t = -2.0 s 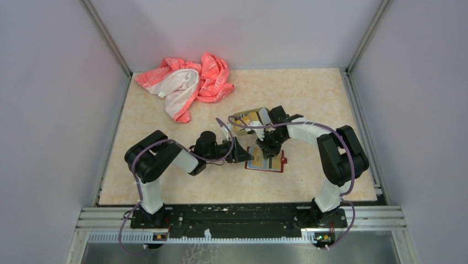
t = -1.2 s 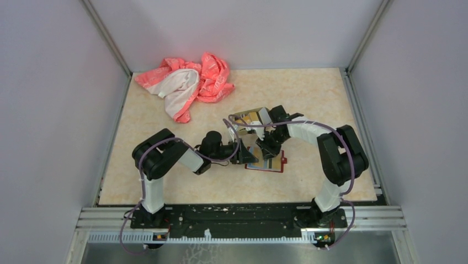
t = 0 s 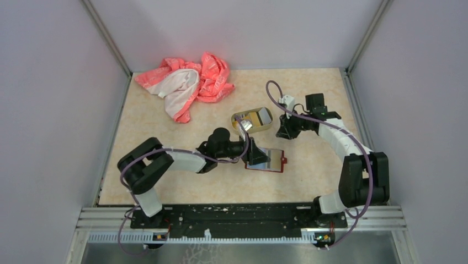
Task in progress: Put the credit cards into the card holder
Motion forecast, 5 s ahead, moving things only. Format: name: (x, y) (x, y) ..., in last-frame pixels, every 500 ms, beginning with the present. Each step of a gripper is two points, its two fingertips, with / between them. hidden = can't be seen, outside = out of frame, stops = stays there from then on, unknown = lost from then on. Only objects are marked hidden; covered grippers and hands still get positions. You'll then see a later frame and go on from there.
robot's left gripper: (265, 155)/(270, 159) (230, 138)/(242, 145) (218, 151)/(230, 156) stops
robot's right gripper: (277, 135)/(278, 133) (270, 116)/(275, 111) (262, 109)/(268, 106) (261, 112)/(267, 111) (260, 115)/(266, 114) (256, 119)/(262, 118) (261, 115)/(266, 116) (262, 114)/(267, 115) (258, 118)/(263, 118) (262, 116)/(266, 117) (264, 115)/(266, 115)

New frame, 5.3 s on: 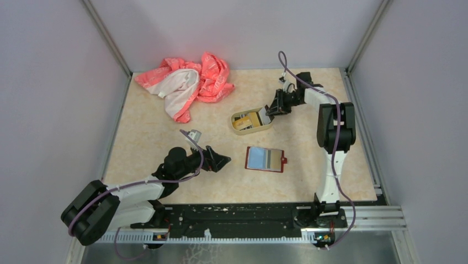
black credit card: (268, 113) (268, 113) (269, 113) (270, 111) (271, 106) (267, 104) (251, 132) (245, 142) (239, 144) (236, 145) (237, 147)
robot's left gripper: (218, 154)/(230, 158) (218, 154)/(230, 158) (218, 154)/(230, 157) (218, 154)/(230, 157) (218, 153)/(229, 157) (221, 150)/(229, 159) (226, 144)/(231, 154) (238, 144)/(240, 148) (239, 146)/(239, 146) (234, 145)/(234, 145) (235, 146)/(235, 147)
robot's right gripper: (266, 115)/(268, 115) (267, 115)/(269, 116) (269, 115)/(270, 115) (271, 115)/(271, 115) (276, 108)/(276, 108) (270, 104)/(270, 104) (256, 131)/(255, 131) (249, 141)/(249, 141) (247, 146)/(246, 143) (243, 156)/(242, 152) (243, 155)/(243, 155)

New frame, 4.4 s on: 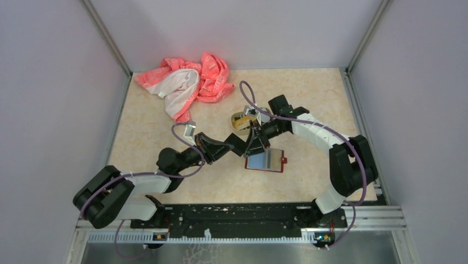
black credit card: (236, 144) (236, 146) (237, 149) (237, 152) (239, 160) (240, 168) (240, 172) (240, 173) (245, 176) (254, 172) (257, 167)
robot's left gripper: (234, 145)/(234, 145) (235, 147)/(235, 147) (231, 144)/(231, 145) (233, 150)/(233, 150) (232, 157)/(232, 157) (235, 169)/(235, 169) (236, 170)/(236, 170) (235, 170)/(235, 170) (240, 176)/(240, 176) (253, 166)/(253, 166) (254, 164)/(254, 164)
robot's right gripper: (243, 155)/(242, 152) (242, 155)/(242, 155) (243, 157)/(243, 157) (243, 159)/(243, 159) (259, 158)/(258, 146) (277, 151)/(277, 140) (269, 143)/(269, 143) (256, 150)/(256, 149) (256, 149)/(256, 148) (267, 142)/(267, 141) (269, 145)/(269, 144)

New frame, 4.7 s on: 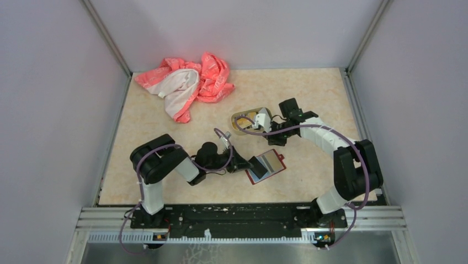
black credit card: (257, 167) (258, 167) (259, 167) (260, 166) (262, 166) (263, 167) (265, 167) stops
robot's left gripper: (254, 166)/(254, 166) (254, 165)/(254, 165) (255, 166)/(255, 166) (256, 166)/(256, 166) (258, 166)/(258, 166) (259, 166)/(259, 166) stops
robot's right gripper: (269, 144)/(269, 143) (269, 145)/(269, 144) (269, 145)/(269, 144) (269, 145)/(269, 144) (269, 145)/(269, 144) (269, 146)/(269, 145) (269, 146)/(269, 145) (271, 146)/(271, 145) (280, 151)/(280, 150) stops

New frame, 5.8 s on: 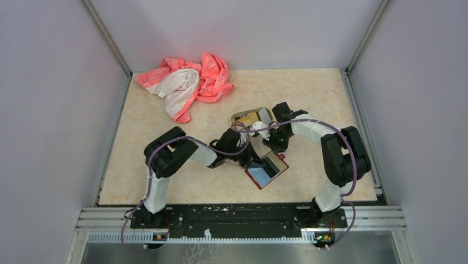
robot's left gripper: (265, 165)/(265, 165) (264, 166)/(265, 165) (264, 166)/(265, 165) (264, 166)/(265, 165) (264, 165)/(265, 164) (260, 162)/(262, 160) (231, 150)/(241, 153) (230, 180)/(236, 180) (241, 186)/(248, 183) (246, 187)/(253, 182) (248, 184)/(254, 179)
robot's right gripper: (275, 152)/(275, 150) (263, 169)/(263, 168) (257, 175)/(257, 175) (263, 173)/(262, 172) (270, 170)/(270, 169) (269, 160)/(268, 159) (268, 159)/(266, 139) (278, 165)/(280, 151) (281, 164)/(284, 158) (276, 163)/(278, 161) (276, 163)/(277, 161)

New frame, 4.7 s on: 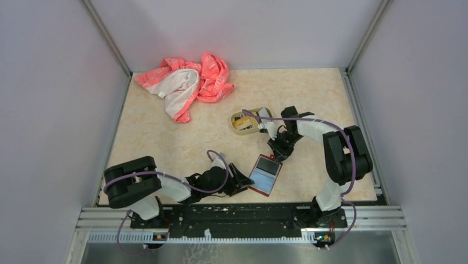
red card holder: (265, 175) (266, 172) (268, 169) (270, 167) (271, 165) (270, 164) (260, 167) (253, 169) stops
robot's left gripper: (247, 187)/(254, 182) (249, 179)/(255, 174) (255, 172)/(260, 168) (260, 167)/(266, 164) (263, 162)/(266, 161) (262, 163)/(264, 162) (252, 156)/(254, 156) (248, 161)/(251, 161) (251, 162)/(252, 163) (251, 169)/(251, 169) (249, 171)/(249, 171)
robot's right gripper: (276, 163)/(277, 161) (276, 163)/(277, 161) (275, 163)/(277, 161) (275, 163)/(278, 159) (279, 150)/(283, 145) (279, 154)/(281, 152) (266, 168)/(266, 167) (266, 163)/(267, 155) (267, 175)/(265, 161) (261, 173)/(259, 164) (260, 169)/(259, 165)

